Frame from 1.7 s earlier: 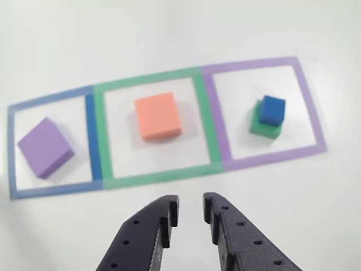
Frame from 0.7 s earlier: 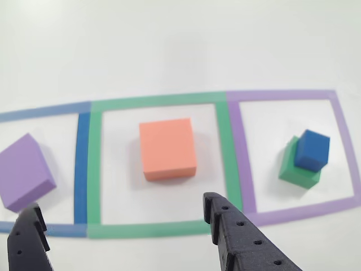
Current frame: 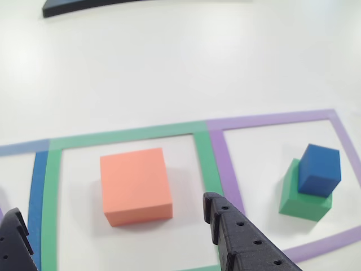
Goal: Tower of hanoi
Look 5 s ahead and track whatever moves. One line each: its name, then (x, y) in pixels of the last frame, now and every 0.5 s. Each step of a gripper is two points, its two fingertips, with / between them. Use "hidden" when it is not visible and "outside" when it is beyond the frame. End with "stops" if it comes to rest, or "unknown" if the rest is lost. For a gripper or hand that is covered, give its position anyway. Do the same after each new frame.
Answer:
orange block: (136, 188) (124, 198) (111, 207) (115, 211) (131, 210) (143, 209) (150, 206) (154, 204) stops
small blue cube: (319, 171) (325, 176) (330, 180) hidden hidden hidden hidden hidden hidden (342, 219) (339, 200)
green block: (306, 191) (311, 198) (316, 205) (329, 208) (349, 209) (360, 209) (360, 207) (355, 211) (340, 224) (326, 229) (328, 205)
black robot gripper: (15, 209)/(209, 194) (11, 211)/(209, 194) (7, 212)/(209, 194) (8, 212)/(209, 194) (12, 211)/(209, 194) (30, 207)/(209, 194) (69, 200)/(210, 194) (93, 196)/(211, 194) stops

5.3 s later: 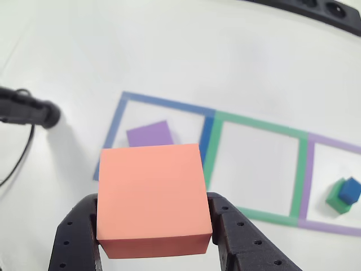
orange block: (154, 203) (154, 203) (154, 203) (154, 203) (154, 203) (154, 203) (154, 203) (152, 207) (148, 213) (141, 252) (97, 179)
small blue cube: (350, 191) (360, 229) hidden hidden hidden hidden hidden hidden hidden hidden (357, 182)
green block: (341, 196) (350, 233) hidden hidden hidden hidden hidden hidden hidden hidden (346, 188)
black robot gripper: (95, 195)/(212, 194) (95, 195)/(212, 194) (95, 195)/(212, 194) (95, 195)/(212, 194) (95, 195)/(212, 194) (95, 195)/(212, 194) (95, 195)/(212, 194) (84, 196)/(211, 194) (66, 198)/(209, 194) (101, 196)/(209, 194) (163, 196)/(209, 194)

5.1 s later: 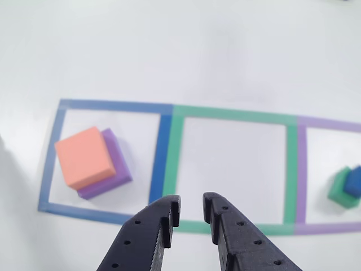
orange block: (86, 159) (52, 185) (9, 213) hidden hidden hidden hidden hidden hidden hidden hidden
small blue cube: (357, 182) (261, 128) (201, 123) (168, 147) (150, 166) (148, 182) (149, 207) (155, 209) (166, 201) (176, 196) (176, 196)
green block: (346, 188) (257, 136) (200, 133) (170, 164) (153, 189) (150, 208) (152, 233) (157, 236) (161, 230) (169, 238) (196, 233)
black robot gripper: (175, 196)/(209, 194) (175, 196)/(209, 194) (127, 195)/(209, 194) (91, 196)/(209, 194) (74, 197)/(209, 194) (74, 197)/(209, 194) (75, 197)/(209, 194) (89, 196)/(209, 194) (121, 195)/(210, 194) (142, 195)/(212, 194) (142, 195)/(212, 194)

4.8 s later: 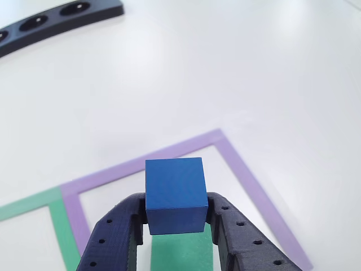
orange block: hidden hidden (63, 133) (60, 132) (20, 168) (0, 189) hidden hidden hidden hidden hidden
small blue cube: (176, 196) (176, 196) (176, 196) (176, 196) (176, 196) (176, 196) (176, 196) (176, 200) (160, 209) (112, 193) (72, 157)
green block: (182, 254) (218, 201) (254, 147) (282, 130) (316, 171) (350, 194) (359, 190) hidden (347, 202) (290, 172) (207, 118)
black robot gripper: (142, 195)/(212, 194) (142, 195)/(212, 194) (142, 195)/(212, 194) (142, 195)/(212, 194) (142, 195)/(212, 194) (142, 195)/(212, 194) (142, 195)/(212, 194) (116, 195)/(211, 194) (81, 197)/(209, 194) (122, 196)/(209, 194) (175, 196)/(209, 194)

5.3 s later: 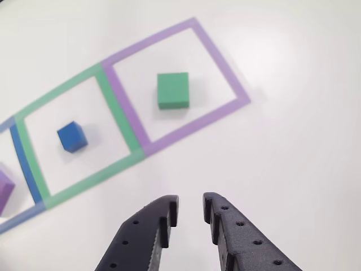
orange block: (0, 189) hidden hidden hidden hidden hidden hidden hidden hidden hidden (89, 116)
small blue cube: (73, 137) hidden hidden hidden hidden hidden hidden hidden hidden (72, 188) (190, 135)
green block: (173, 91) (144, 105) (115, 120) (130, 148) (133, 170) (134, 194) (147, 198) (165, 196) stops
black robot gripper: (174, 196)/(209, 194) (121, 198)/(209, 194) (68, 199)/(209, 194) (56, 200)/(209, 194) (54, 200)/(209, 194) (54, 200)/(209, 194) (80, 197)/(209, 194) (117, 194)/(213, 194) stops

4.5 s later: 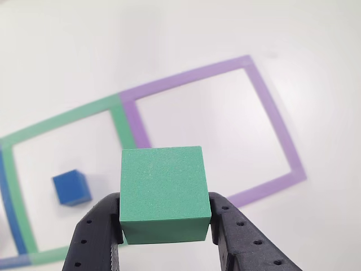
orange block: hidden (89, 116) (134, 109) (138, 139) (146, 165) (155, 191) (164, 216) (165, 225) (165, 250) (161, 263) (140, 233)
small blue cube: (72, 188) (190, 135) (256, 141) (294, 192) (316, 218) (339, 245) (360, 270) hidden hidden hidden (293, 270)
green block: (165, 196) (165, 196) (165, 196) (165, 196) (165, 196) (165, 196) (165, 196) (165, 196) (165, 231) (160, 252) (134, 225)
black robot gripper: (117, 194)/(213, 194) (117, 194)/(213, 194) (117, 194)/(213, 194) (117, 194)/(213, 194) (117, 194)/(213, 194) (117, 194)/(213, 194) (117, 194)/(213, 194) (117, 194)/(213, 194) (90, 196)/(211, 194) (87, 197)/(209, 194) (158, 195)/(209, 194)

